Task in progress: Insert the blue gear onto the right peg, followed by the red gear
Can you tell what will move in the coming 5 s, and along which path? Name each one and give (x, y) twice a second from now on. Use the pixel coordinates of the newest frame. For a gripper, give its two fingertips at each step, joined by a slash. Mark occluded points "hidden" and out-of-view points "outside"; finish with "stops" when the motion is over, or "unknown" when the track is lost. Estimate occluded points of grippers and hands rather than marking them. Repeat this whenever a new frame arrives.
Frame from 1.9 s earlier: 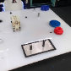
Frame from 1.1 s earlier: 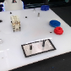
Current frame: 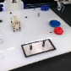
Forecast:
blue gear: (55, 24) (55, 24) (55, 24) (55, 24) (55, 24) (55, 24) (55, 24) (55, 24) (55, 24) (56, 24) (58, 22)
gripper: (60, 14)/outside (53, 23)/(69, 22) (49, 28)/(64, 27) (49, 27)/(65, 26) (49, 27)/(65, 26) (48, 27)/(62, 26) (45, 28)/(60, 27) (46, 28)/(60, 27) (46, 28)/(60, 27) (48, 28)/(59, 27) (50, 26)/(61, 25)

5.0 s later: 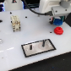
blue gear: (58, 22) (58, 19) (55, 20) (54, 26) (52, 32) (47, 39) (45, 40) (45, 40) (45, 40) (45, 40) (45, 42)
gripper: (50, 26)/(61, 25) (50, 21)/(62, 20) (46, 22)/(59, 21) (43, 27)/(58, 26) (39, 35)/(55, 33) (33, 42)/(50, 40) (31, 45)/(47, 43) (31, 44)/(48, 42) (31, 42)/(48, 41) (31, 44)/(47, 43) (30, 46)/(46, 44)

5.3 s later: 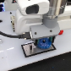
blue gear: (44, 43) (44, 44) (44, 44) (44, 45) stops
gripper: (30, 48)/(46, 46) (30, 49)/(46, 47) (30, 50)/(45, 48) (29, 50)/(47, 48) (29, 40)/(53, 38) (32, 30)/(54, 28) (34, 25)/(53, 23) (39, 28)/(58, 25) (44, 30)/(62, 28) (46, 30)/(64, 28) (51, 33)/(68, 31)

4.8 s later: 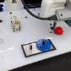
red gear: (59, 31) (59, 31) (59, 31) (61, 29) (63, 27) (63, 25) (59, 25) (53, 29) (50, 35) (47, 39) (47, 39)
gripper: (51, 31)/(69, 29) (49, 35)/(66, 33) (49, 37)/(65, 35) (52, 36)/(62, 35) (56, 33)/(64, 32) (57, 27)/(66, 26) (50, 27)/(61, 26) (42, 30)/(53, 29) (39, 39)/(51, 38) (36, 43)/(47, 42) (35, 44)/(47, 43)

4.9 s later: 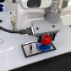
red gear: (47, 40) (47, 38) (46, 39) (46, 38) (46, 38) (46, 38) (45, 39) (45, 39) (45, 40) (45, 40) (45, 39)
gripper: (35, 44)/(46, 43) (35, 42)/(47, 41) (35, 43)/(46, 42) (35, 44)/(46, 42) (35, 42)/(46, 41) (34, 42)/(46, 41) (34, 43)/(45, 42) (33, 44)/(44, 43) (33, 43)/(45, 42) (33, 44)/(45, 43) (33, 44)/(45, 43)

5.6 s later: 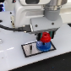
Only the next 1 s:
red gear: (46, 37) (45, 39) (44, 42)
gripper: (34, 41)/(46, 40) (33, 43)/(45, 41) (32, 48)/(44, 46)

